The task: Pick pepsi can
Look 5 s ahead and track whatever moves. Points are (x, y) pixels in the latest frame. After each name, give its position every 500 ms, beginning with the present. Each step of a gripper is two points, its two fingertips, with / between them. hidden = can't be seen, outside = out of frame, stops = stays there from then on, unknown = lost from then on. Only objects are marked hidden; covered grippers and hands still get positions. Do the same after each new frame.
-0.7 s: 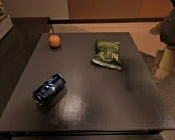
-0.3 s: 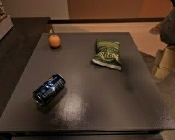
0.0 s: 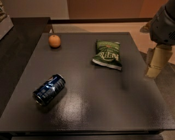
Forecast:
blue pepsi can: (49, 90) (49, 90) (49, 90) (49, 90) (49, 90) (49, 90) (49, 90) (49, 90) (49, 90) (48, 89) (47, 85)
robot gripper with tan fingers: (148, 79)/(141, 31) (130, 80)/(121, 32) (115, 81)/(103, 35) (101, 82)/(85, 39) (87, 83)/(67, 43) (79, 86)/(54, 52) (75, 91)/(46, 60) (73, 95)/(42, 66) (66, 96)/(43, 75) (59, 94)/(44, 82) (57, 90)/(44, 78)

